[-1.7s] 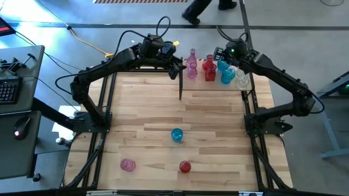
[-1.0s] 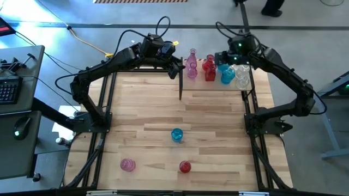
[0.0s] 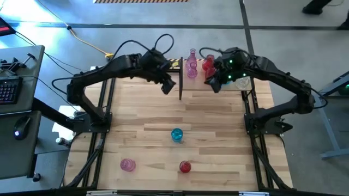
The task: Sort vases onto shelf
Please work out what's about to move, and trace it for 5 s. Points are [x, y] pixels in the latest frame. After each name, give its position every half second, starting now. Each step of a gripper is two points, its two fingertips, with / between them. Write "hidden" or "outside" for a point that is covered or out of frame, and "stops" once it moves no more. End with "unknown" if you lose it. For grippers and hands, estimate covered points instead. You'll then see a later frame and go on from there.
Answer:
robot's left gripper: [171, 78]/[176, 83] [157, 83]/[161, 90] [144, 88]/[147, 96] [139, 96]/[142, 104] [136, 103]/[139, 111] [135, 108]/[138, 116] stops
robot's right gripper: [205, 82]/[206, 80] [196, 95]/[198, 93] [183, 114]/[185, 112] [179, 123]/[182, 121] [178, 127]/[181, 125] [178, 131]/[181, 129] [178, 130]/[181, 128] [178, 132]/[181, 130] [178, 132]/[179, 131] stops

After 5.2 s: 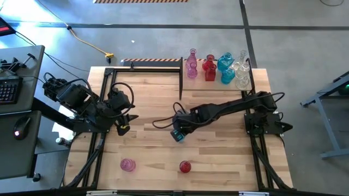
teal ribbed glass vase: [178, 134] [183, 122] [187, 110] [193, 100] [201, 91] [209, 85] [216, 80] [226, 77] [235, 84] [236, 92] [233, 91]
robot's left gripper: [135, 107]/[138, 116] [135, 107]/[138, 116] [135, 107]/[138, 116] [135, 107]/[138, 116] [136, 105]/[139, 113] [136, 101]/[140, 109] [137, 96]/[141, 104] [137, 92]/[142, 99] [137, 89]/[142, 95] stops
robot's right gripper: [181, 131]/[181, 131] [183, 120]/[183, 120] [189, 108]/[189, 108] [197, 95]/[197, 95] [207, 86]/[207, 86] [216, 81]/[216, 81] [223, 76]/[223, 76] [235, 69]/[235, 69] [244, 83]/[244, 83] [241, 90]/[241, 90] [237, 88]/[237, 88]

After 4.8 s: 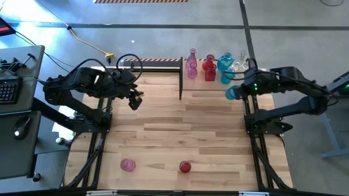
teal ribbed glass vase: [233, 93] [232, 90] [231, 87] [230, 86] [229, 86] stops
robot's right gripper: [238, 89]/[238, 89] [235, 86]/[235, 86] [236, 83]/[236, 83] [230, 85]/[230, 85] [232, 82]/[232, 82] [231, 81]/[231, 81] [233, 80]/[233, 80] [235, 78]/[235, 78] stops

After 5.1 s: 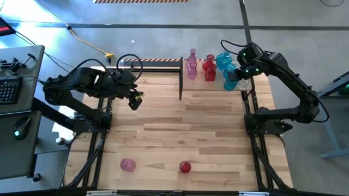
robot's right gripper: [233, 77]/[235, 77] [232, 76]/[233, 76] [232, 76]/[235, 75] [231, 69]/[235, 69] [227, 68]/[231, 67] [226, 68]/[230, 67] [224, 68]/[227, 67] [223, 67]/[227, 66] [224, 56]/[228, 56] [221, 52]/[224, 51] [223, 50]/[226, 50]

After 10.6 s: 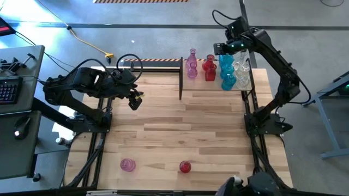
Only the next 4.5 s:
robot's right gripper: [219, 52]/[222, 52] [221, 51]/[224, 50] [218, 66]/[221, 65] [223, 82]/[226, 80] [228, 87]/[231, 85] [228, 93]/[231, 91] [227, 92]/[231, 90] [227, 89]/[230, 87] [226, 89]/[230, 87] [223, 95]/[226, 93]

